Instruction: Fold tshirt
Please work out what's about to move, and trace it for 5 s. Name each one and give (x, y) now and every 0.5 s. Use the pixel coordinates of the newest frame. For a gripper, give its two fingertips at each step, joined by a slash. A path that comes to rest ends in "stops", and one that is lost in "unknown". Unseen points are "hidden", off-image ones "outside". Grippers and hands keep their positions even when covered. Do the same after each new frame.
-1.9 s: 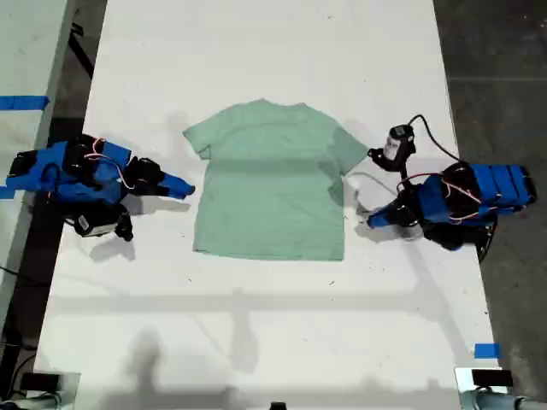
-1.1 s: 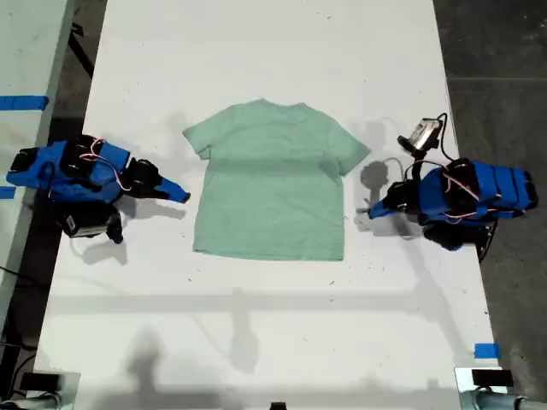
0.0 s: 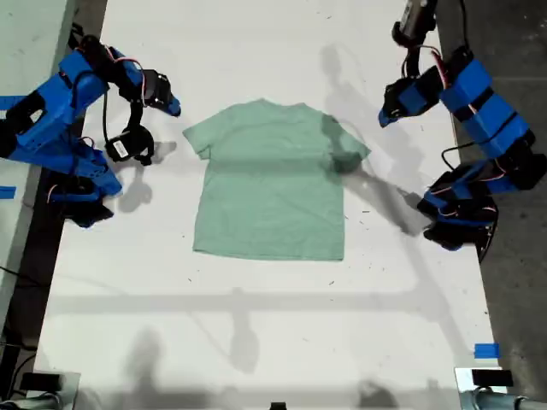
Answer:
green t-shirt: (272, 180) (272, 180) (272, 180) (277, 181) (280, 182) (277, 183) (277, 183) (277, 183) (277, 183) (268, 177) (254, 170)
robot's left gripper: (174, 111)/(174, 111) (177, 116)/(177, 116) (180, 119)/(180, 119) (181, 121)/(181, 122) (182, 120)/(182, 120) (184, 120)/(191, 120) (186, 110)/(199, 111) (191, 106)/(208, 107) (207, 120)/(223, 122) (206, 111)/(206, 111) (215, 101)/(215, 101)
robot's right gripper: (386, 119)/(385, 119) (380, 127)/(359, 131) (373, 152)/(354, 156) (376, 147)/(375, 147) (329, 126)/(328, 126) (302, 152)/(277, 161) (363, 141)/(341, 148) (389, 168)/(373, 173) (388, 174)/(374, 178) (393, 176)/(381, 180) (391, 177)/(381, 180)

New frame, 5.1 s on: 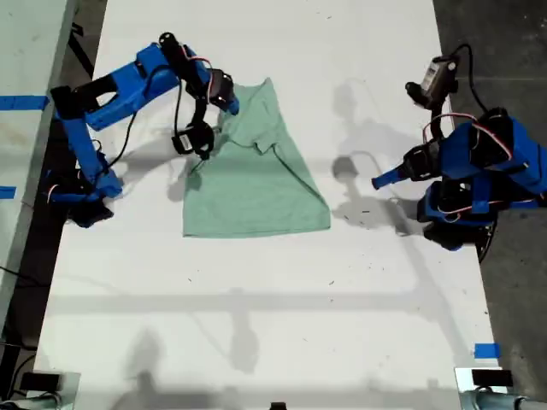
green t-shirt: (251, 169) (253, 170) (253, 170) (255, 170) (256, 170) (262, 172) (262, 173) (259, 173) stops
robot's left gripper: (231, 107)/(231, 107) (254, 117)/(274, 119) (208, 146)/(220, 147) (196, 189)/(210, 192) (200, 194)/(215, 197) (201, 192)/(216, 194) (202, 192)/(217, 195) (202, 193)/(217, 195) (204, 195)/(219, 197) (198, 200)/(213, 203) (206, 206)/(218, 208)
robot's right gripper: (391, 178)/(380, 181) (389, 184)/(378, 187) (379, 188)/(366, 194) (351, 186)/(333, 200) (336, 197)/(324, 206) (336, 193)/(336, 194) (321, 190)/(320, 190) (291, 213)/(273, 225) (317, 193)/(300, 208) (343, 188)/(328, 200) (348, 188)/(334, 199)

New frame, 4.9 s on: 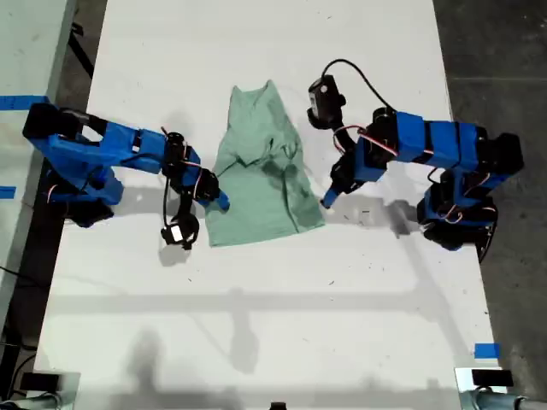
green t-shirt: (259, 173) (249, 173) (244, 172) (246, 171) (246, 171) (246, 171) (246, 171) (246, 171) (241, 186) (239, 195) (241, 192)
robot's left gripper: (207, 205)/(220, 207) (204, 203)/(206, 204) (194, 192)/(194, 192) (230, 207)/(247, 211) (192, 181)/(212, 183) (178, 187)/(195, 188) (192, 207)/(205, 207) (202, 228)/(216, 230) (204, 237)/(205, 238) (217, 286)/(217, 286) (222, 219)/(223, 219)
robot's right gripper: (346, 188)/(332, 200) (357, 190)/(343, 199) (359, 190)/(347, 198) (360, 194)/(348, 201) (358, 192)/(347, 199) (310, 196)/(296, 206) (285, 214)/(268, 223) (284, 234)/(266, 241) (278, 236)/(276, 237) (294, 270)/(293, 271) (266, 209)/(265, 209)

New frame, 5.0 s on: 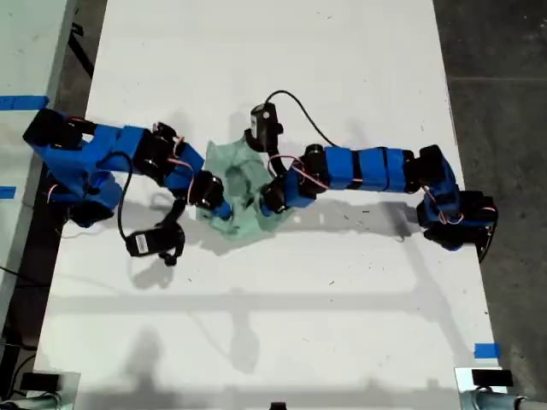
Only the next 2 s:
green t-shirt: (241, 192) (242, 188) (242, 183) (243, 179) (243, 179)
robot's left gripper: (222, 219)/(223, 219) (208, 158)/(217, 157) (154, 80)/(169, 67) (180, 149)/(182, 148) (184, 200)/(186, 198)
robot's right gripper: (266, 209)/(265, 209) (246, 162)/(240, 165) (321, 83)/(307, 84) (363, 158)/(354, 159) (374, 214)/(373, 214)

